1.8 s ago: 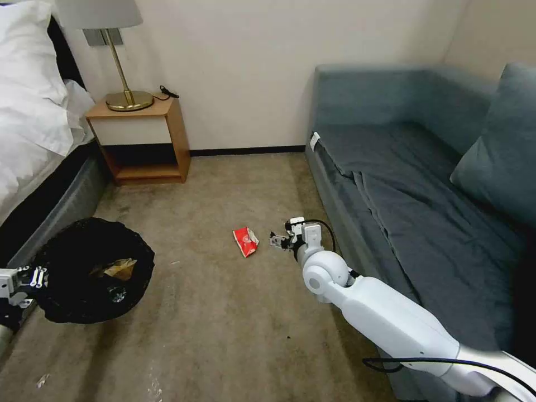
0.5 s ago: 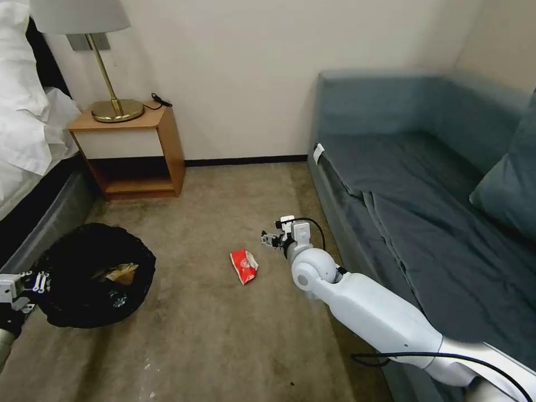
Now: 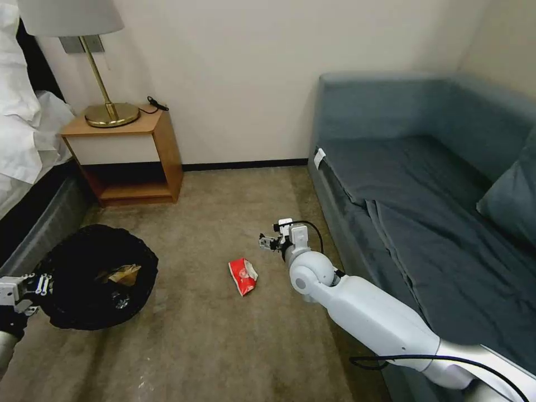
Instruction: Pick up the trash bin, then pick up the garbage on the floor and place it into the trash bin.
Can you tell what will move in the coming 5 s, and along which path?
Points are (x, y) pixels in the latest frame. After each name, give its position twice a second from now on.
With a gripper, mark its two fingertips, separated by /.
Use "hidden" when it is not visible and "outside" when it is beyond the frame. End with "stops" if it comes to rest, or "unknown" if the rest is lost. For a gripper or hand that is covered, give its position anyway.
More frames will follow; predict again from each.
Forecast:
trash bin with black liner: (95, 277) (92, 279) (90, 281) (89, 284) (93, 290) (97, 296) (100, 299) (102, 298) (101, 299) (98, 304) (99, 305)
red and white paper packet: (243, 276) (241, 290) (241, 303) (240, 313) stops
robot's left gripper: (51, 260)/(55, 260) (46, 260)/(50, 261) (44, 260)/(47, 260) (41, 266)/(45, 266) (41, 272)/(44, 272) (61, 277)/(64, 277) (53, 283)/(56, 283) (59, 279)/(62, 279) (58, 277)/(61, 278) (55, 284)/(58, 284) (57, 285)/(60, 285)
robot's right gripper: (290, 230)/(261, 235) (288, 231)/(258, 236) (284, 235)/(255, 240) (281, 240)/(251, 245) (299, 253)/(271, 260) (297, 272)/(270, 281) (304, 279)/(280, 290) (309, 287)/(285, 297) (315, 286)/(291, 296) stops

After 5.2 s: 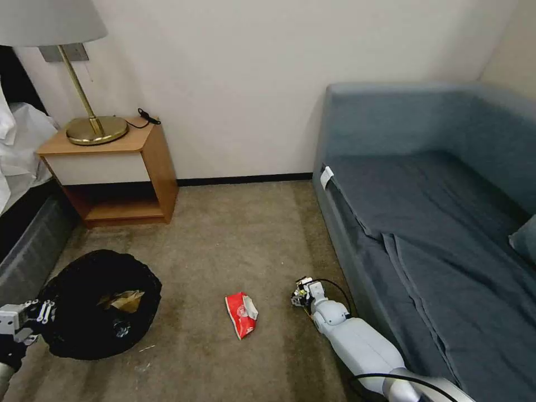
trash bin with black liner: (100, 305) (100, 304) (99, 303) (105, 301) (113, 298) (126, 295) (138, 292) (147, 285) (156, 277) (161, 271) (152, 276)
shiny gold snack wrapper: (314, 307) (314, 307) (314, 309) (312, 299) (296, 281) (250, 271) (204, 260) (197, 267) (191, 275) (184, 281) (174, 285)
robot's left gripper: (57, 285)/(59, 285) (58, 285)/(60, 285) (55, 283)/(58, 284) (63, 282)/(65, 282) (73, 279)/(76, 279) (86, 278)/(88, 279) (103, 275)/(105, 275) (120, 251)/(123, 251) (123, 250)/(126, 250) (131, 254)/(133, 254) (124, 259)/(126, 260)
robot's right gripper: (317, 290)/(295, 298) (313, 290)/(297, 296) (310, 289)/(304, 291) (308, 279)/(308, 279) (288, 256)/(287, 256) (236, 238)/(236, 238) (184, 227)/(184, 227) (150, 250)/(150, 250) (176, 249)/(174, 251) (180, 238)/(164, 250) (200, 212)/(171, 228)

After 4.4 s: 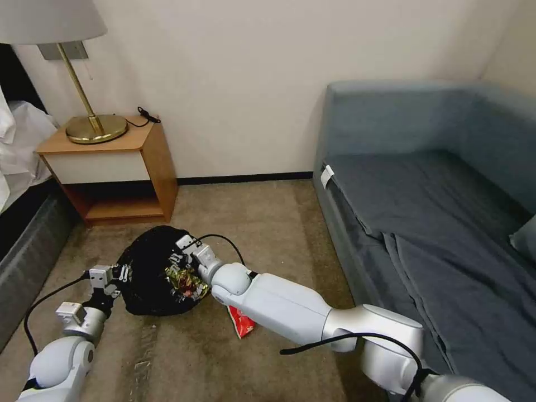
trash bin with black liner: (162, 271) (153, 275) (145, 279) (138, 282) (141, 281) (144, 282) stops
red and white paper packet: (241, 314) (241, 314) (241, 314) (241, 314) (241, 314) (241, 314) (242, 314) (243, 313) (244, 312) (242, 305) (240, 296)
shiny gold snack wrapper: (186, 281) (176, 284) (167, 288) (160, 291) (162, 290) (164, 291) stops
robot's left gripper: (130, 253)/(133, 253) (127, 258)/(129, 258) (112, 263)/(115, 264) (100, 266)/(103, 266) (104, 263)/(106, 263) (109, 264)/(111, 264) stops
robot's right gripper: (182, 241)/(169, 251) (195, 216)/(166, 233) (231, 216)/(203, 230) (259, 279)/(233, 294) (266, 296)/(241, 310) (265, 304)/(242, 318) (262, 305)/(241, 320) (256, 308)/(243, 318) (249, 314)/(248, 314) (250, 313)/(250, 313) (247, 296)/(247, 296)

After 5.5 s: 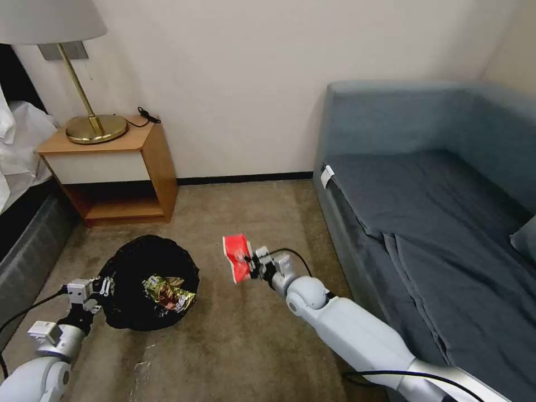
trash bin with black liner: (149, 283) (156, 280) (160, 279) (162, 278) (163, 276) (164, 274) (164, 273) (144, 270) (130, 279) (120, 291) (115, 290)
red and white paper packet: (239, 257) (198, 233) (166, 262) (160, 273) (160, 278) (163, 290) (158, 295) (147, 286) (137, 294) (126, 306) hidden
shiny gold snack wrapper: (169, 293) (176, 291) (180, 289) (182, 289) (183, 287) (180, 285) (172, 284) (160, 276) hidden hidden hidden
robot's left gripper: (114, 264)/(116, 264) (122, 262)/(124, 262) (127, 260)/(129, 260) (130, 258)/(132, 258) (129, 258)/(131, 258) (130, 256)/(132, 257) (130, 256)/(132, 256) (114, 253)/(116, 253) (74, 286)/(75, 284) (77, 298)/(80, 296) (55, 305)/(73, 290)
robot's right gripper: (245, 258)/(245, 258) (204, 235)/(204, 235) (171, 264)/(171, 264) (175, 264)/(170, 267) (187, 261)/(166, 274) (205, 247)/(175, 262) (250, 213)/(219, 219) (285, 213)/(255, 214) (308, 242)/(279, 243) (305, 250)/(276, 252) (302, 253)/(273, 255)

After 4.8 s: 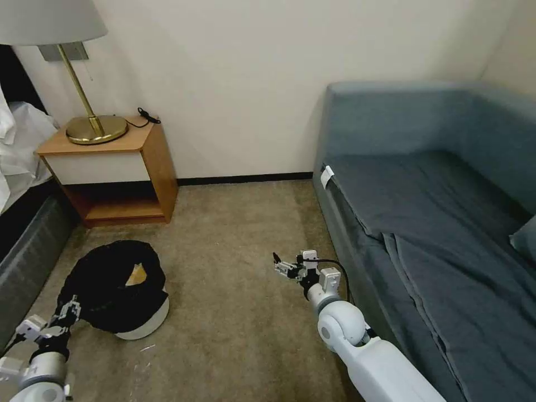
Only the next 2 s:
robot's left gripper: (67, 301)/(77, 291) (30, 312)/(63, 291) outside/(35, 268) (59, 264)/(105, 268) (76, 253)/(120, 258)
robot's right gripper: (303, 252)/(274, 254) (302, 251)/(272, 254) (306, 248)/(276, 250) (311, 241)/(281, 241) (314, 240)/(284, 239)

